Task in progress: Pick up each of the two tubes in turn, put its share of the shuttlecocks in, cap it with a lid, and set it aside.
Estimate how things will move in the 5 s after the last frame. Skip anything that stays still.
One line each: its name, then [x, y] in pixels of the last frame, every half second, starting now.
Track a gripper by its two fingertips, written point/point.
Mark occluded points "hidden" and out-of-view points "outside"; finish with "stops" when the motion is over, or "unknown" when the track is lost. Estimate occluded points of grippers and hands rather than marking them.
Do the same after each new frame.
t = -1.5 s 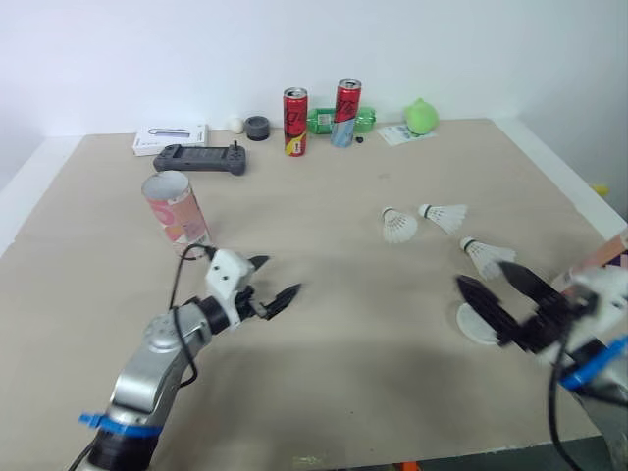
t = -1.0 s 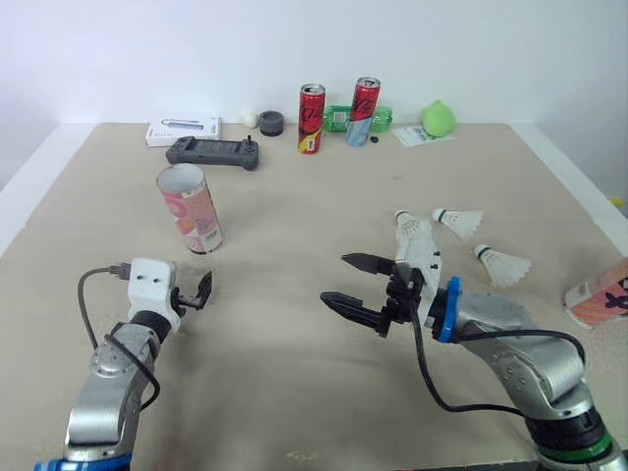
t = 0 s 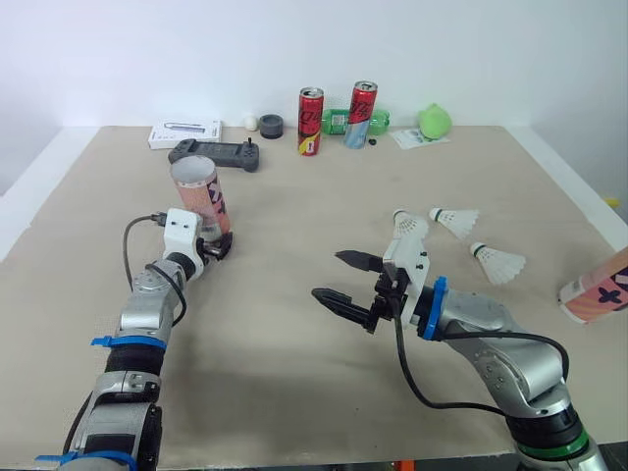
pink patterned tube: [202, 200] [195, 201] [187, 201] [207, 201] [227, 200] [242, 200] [251, 203] [257, 206] stops
white shuttlecock: [409, 226] [409, 226] [409, 226] [394, 212] [378, 199] [284, 194] [263, 199] hidden hidden hidden hidden
white shuttlecock: [499, 263] [499, 263] [499, 263] [499, 263] [499, 263] [499, 263] [499, 263] [497, 261] [495, 260] [496, 258] [494, 226]
left gripper: [190, 230]/[232, 234] [178, 228]/[216, 234] [165, 226]/[201, 234] [179, 214]/[210, 232] [192, 202]/[218, 230] [210, 201]/[235, 228] [218, 204]/[242, 231] [224, 206]/[248, 233] stops
right gripper: [311, 291]/[335, 254] [338, 271]/[367, 244] [365, 250]/[400, 234] [365, 229]/[387, 218] [364, 207]/[373, 203] [280, 211]/[291, 204] [289, 217]/[320, 181] [362, 239]/[396, 213] [434, 262]/[472, 246] [471, 264]/[497, 256] [476, 234]/[488, 230]

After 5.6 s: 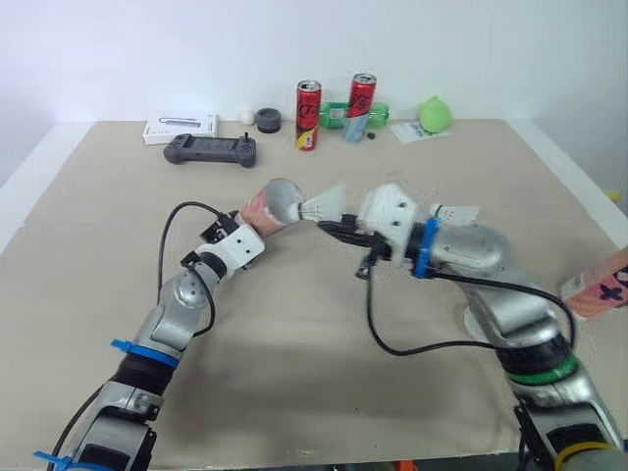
white shuttlecock: [321, 206] [275, 208] [276, 209] [276, 209] [275, 207] [278, 206] hidden hidden hidden hidden hidden
white shuttlecock: [456, 219] [456, 219] [456, 219] [457, 218] [432, 210] [310, 194] [283, 205] hidden hidden [289, 210] [287, 199]
left gripper: [237, 211]/[260, 237] [231, 213]/[254, 238] [232, 213]/[256, 239] [233, 214]/[257, 239] [232, 213]/[255, 238] [237, 211]/[259, 237] [237, 212]/[260, 237] [238, 212]/[261, 237] [238, 211]/[262, 237] [243, 210]/[267, 237] [253, 216]/[281, 238]
right gripper: [317, 225]/[328, 218] [269, 232]/[281, 196] [353, 226]/[380, 206] [425, 220]/[459, 213] [416, 212]/[431, 207] [302, 210]/[311, 197] [276, 213]/[281, 179] [271, 213]/[275, 190] [267, 213]/[269, 201] [278, 204]/[280, 197] [360, 244]/[364, 224]

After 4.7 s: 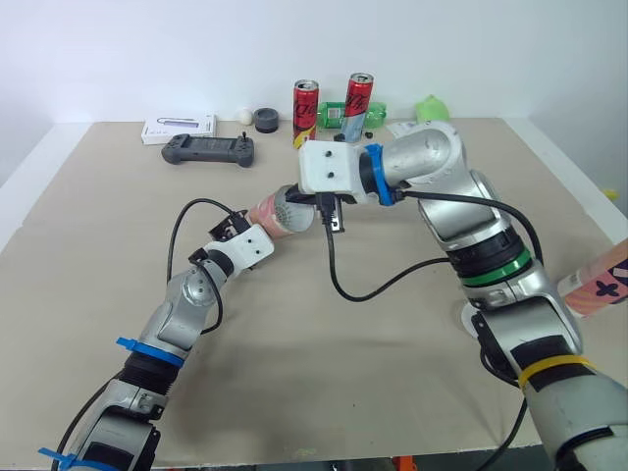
pink patterned tube: [279, 213] [280, 208] [298, 238] [311, 260] [317, 256] [320, 254] stops
white shuttlecock: [292, 209] [284, 192] [297, 216] [309, 236] [317, 233] [321, 233] hidden hidden hidden hidden hidden
round white lid: [488, 324] [488, 324] [486, 321] [484, 323] [411, 240] [338, 214] [323, 220] [325, 222] stops
left gripper: [246, 211]/[269, 237] [258, 220]/[290, 239] [281, 254]/[315, 276] [294, 275]/[327, 300] [299, 271]/[331, 294] [300, 269]/[332, 291] stops
right gripper: [286, 198]/[287, 192] [410, 275]/[414, 245] [468, 313]/[477, 277] [475, 315]/[484, 298] [405, 221]/[410, 211] [327, 195]/[330, 185] [310, 203]/[311, 194] [312, 207]/[312, 198] [315, 209]/[314, 200] [317, 213]/[314, 201] [318, 219]/[311, 199]

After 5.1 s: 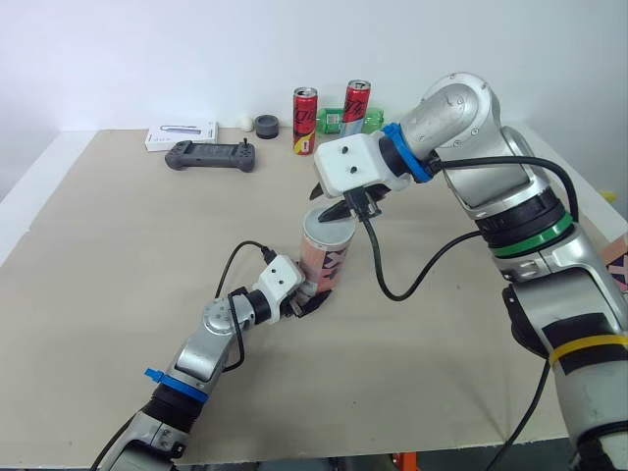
pink patterned tube: [325, 253] [324, 253] [321, 255] [317, 258] [313, 261] [315, 261] [318, 259] [318, 258] [318, 259] [368, 246] [464, 219]
round white lid: [329, 226] [326, 226] [323, 227] [318, 232] [313, 237] [315, 236] [319, 233] [319, 232] [319, 234] [375, 221] [481, 192]
left gripper: [300, 269]/[333, 289] [300, 269]/[333, 289] [300, 269]/[332, 289] [298, 272]/[330, 293] [295, 274]/[327, 297] [295, 273]/[328, 298] [275, 275]/[301, 307] [276, 275]/[294, 311] [293, 271]/[310, 309] [294, 264]/[313, 300] [296, 249]/[318, 284]
right gripper: [318, 220]/[310, 199] [311, 228]/[297, 185] [311, 232]/[309, 226] [305, 238]/[303, 232] [298, 243]/[296, 237] [302, 227]/[300, 204] [334, 244]/[339, 210] [335, 287]/[350, 255] [309, 303]/[331, 270] [345, 287]/[373, 262] [426, 252]/[457, 244]

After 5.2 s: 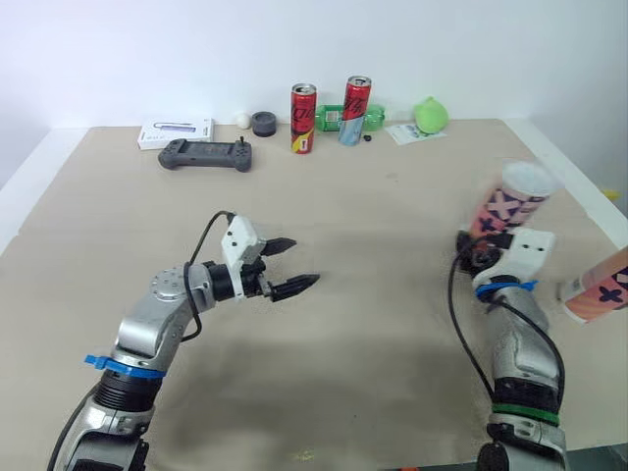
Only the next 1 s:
pink patterned tube: [509, 207] [545, 221] [546, 228]
round white lid: [530, 179] [571, 191] [578, 198]
right gripper: [463, 235]/[496, 235] [491, 251]/[530, 248] [486, 265]/[530, 261]

